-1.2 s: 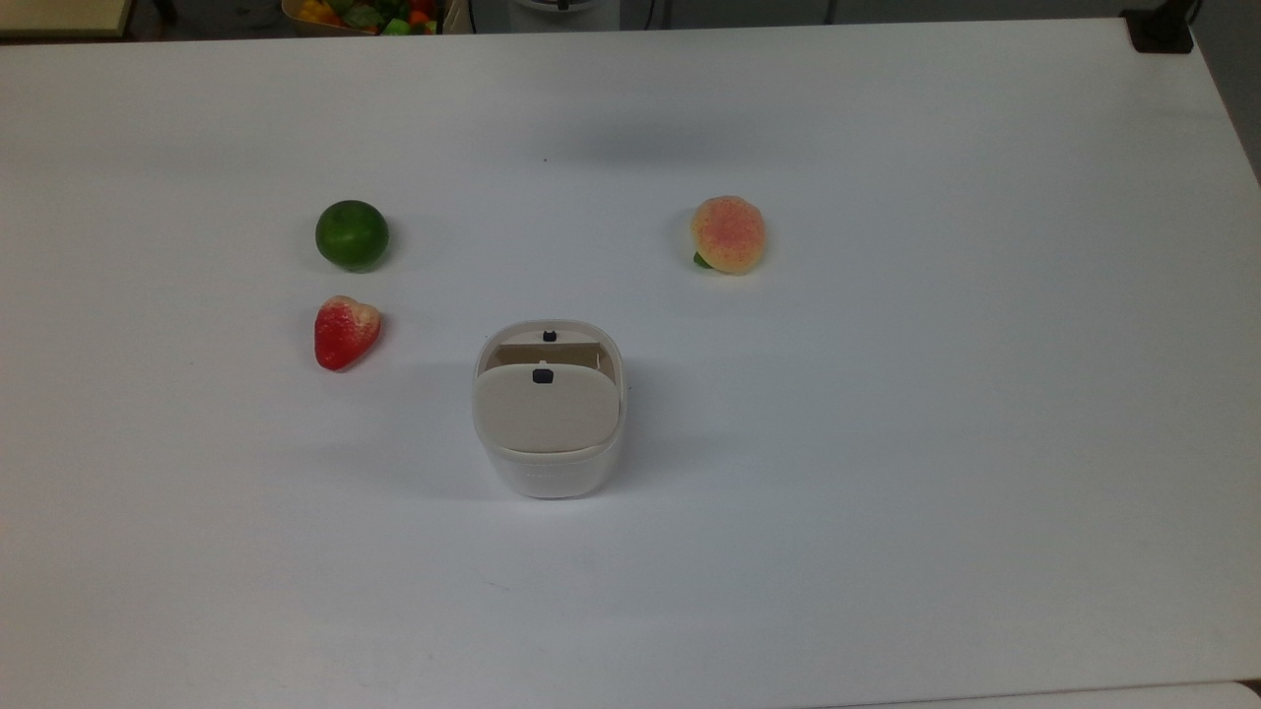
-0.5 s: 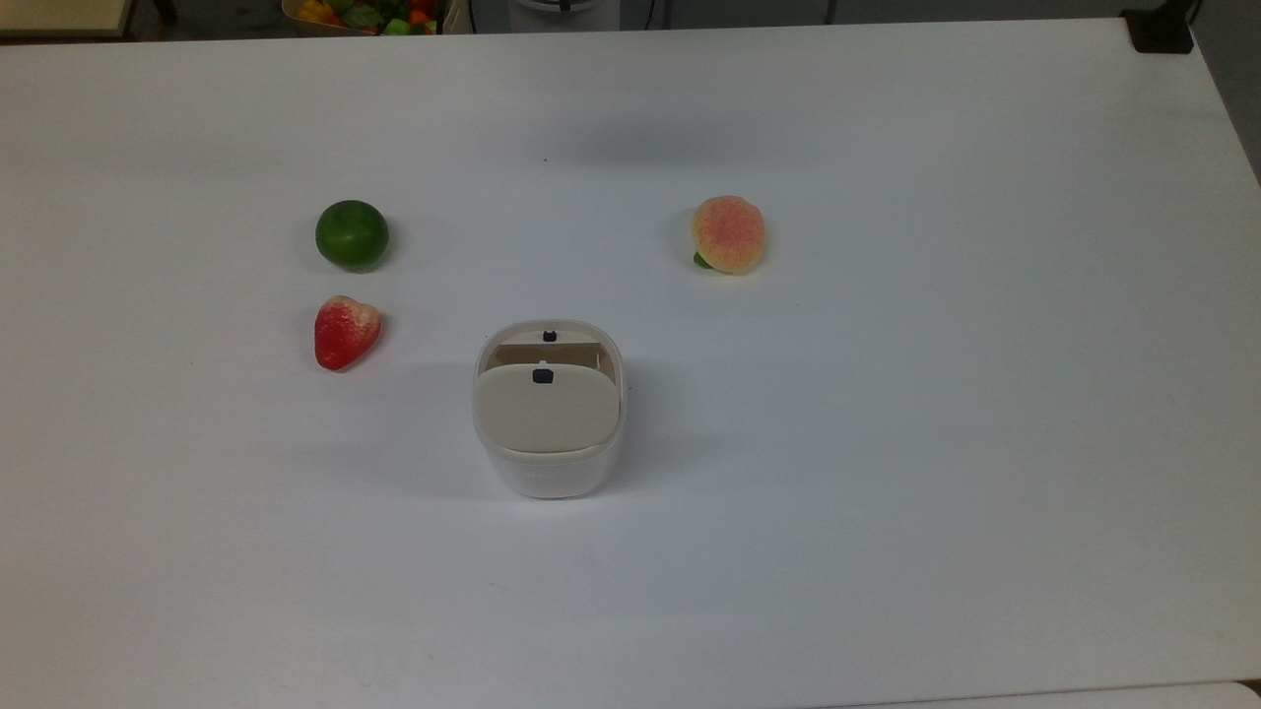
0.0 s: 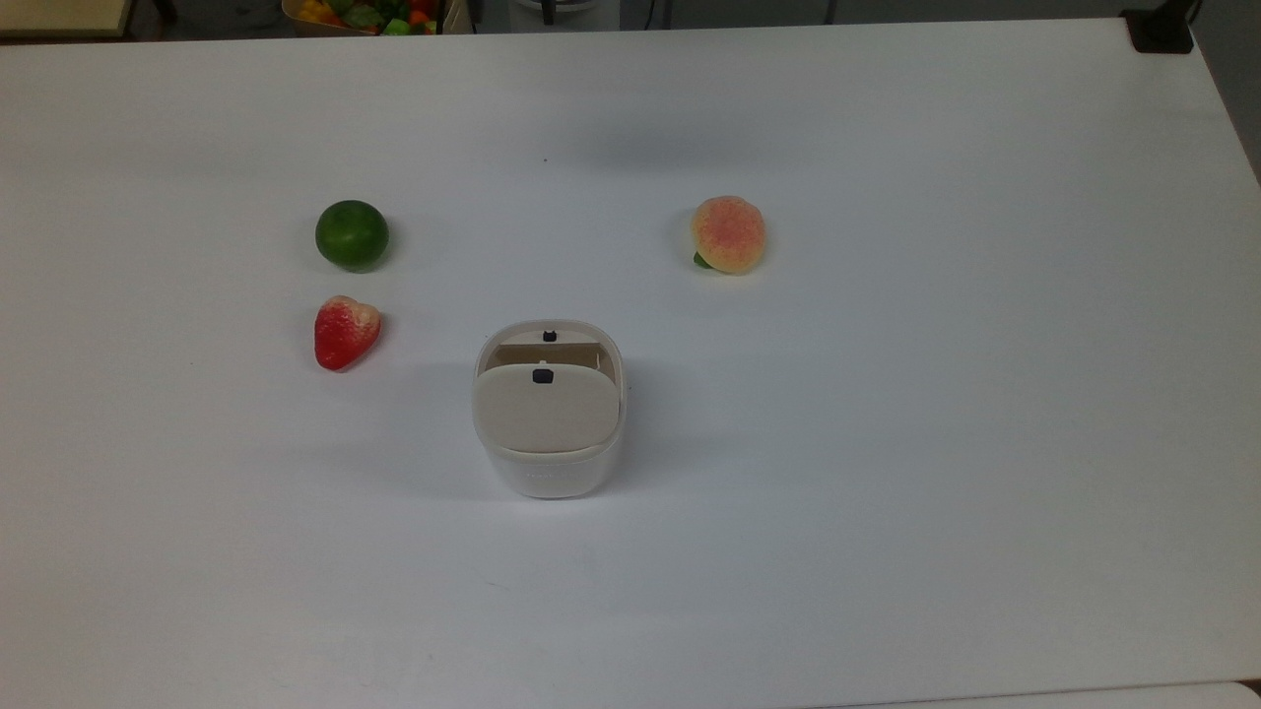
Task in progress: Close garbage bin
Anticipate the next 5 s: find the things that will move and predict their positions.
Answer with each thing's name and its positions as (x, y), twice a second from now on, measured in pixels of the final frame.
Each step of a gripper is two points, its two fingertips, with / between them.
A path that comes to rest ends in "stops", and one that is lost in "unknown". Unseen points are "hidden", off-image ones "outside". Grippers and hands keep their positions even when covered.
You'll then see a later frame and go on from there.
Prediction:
gripper: (478, 16)/(548, 17) (521, 47)/(530, 46) (517, 86)/(517, 86) (508, 181)/(509, 181) (547, 293)/(548, 293) (553, 378)/(553, 378) (555, 399)/(556, 399) (548, 404)/(548, 404) (538, 388)/(539, 389) (526, 367)/(526, 367) (528, 358)/(529, 358)

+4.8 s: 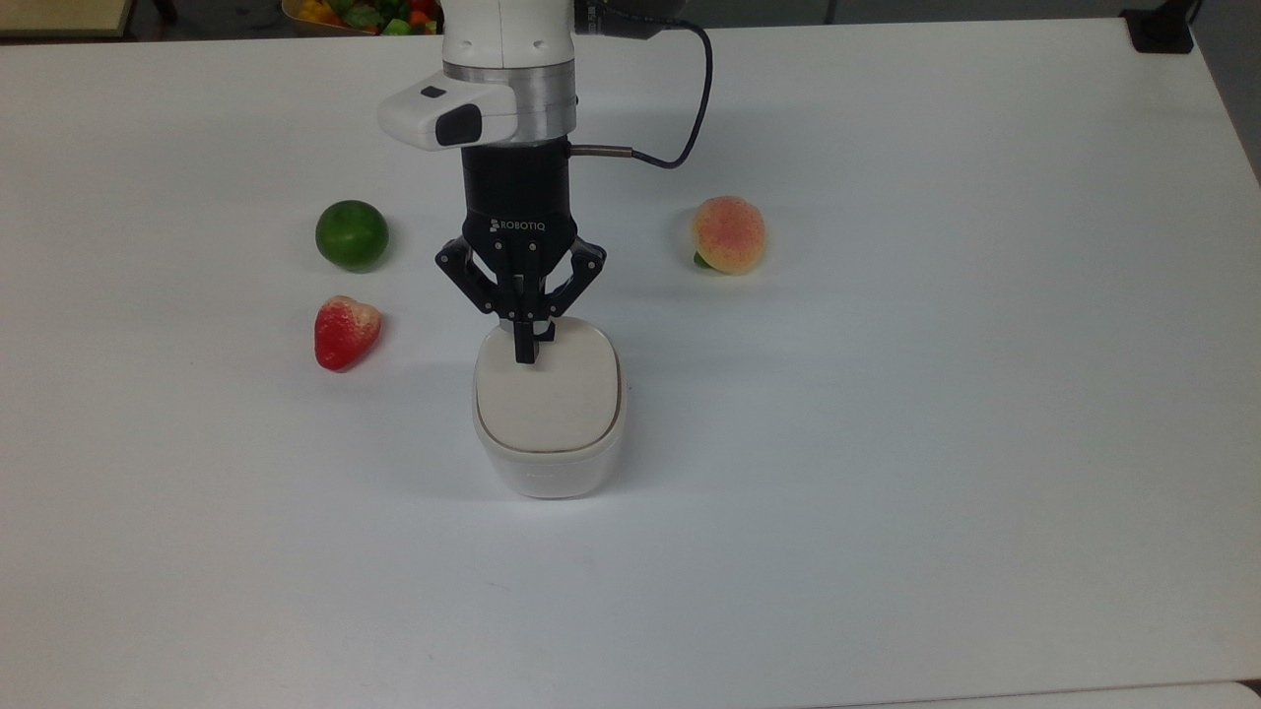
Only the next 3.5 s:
gripper: (528, 363)/(528, 363) (530, 356)/(531, 356) (535, 350)/(536, 350) (536, 352)/(537, 352) (536, 352)/(537, 352) (527, 312)/(532, 312) (498, 161)/(567, 166) (486, 40)/(594, 48)

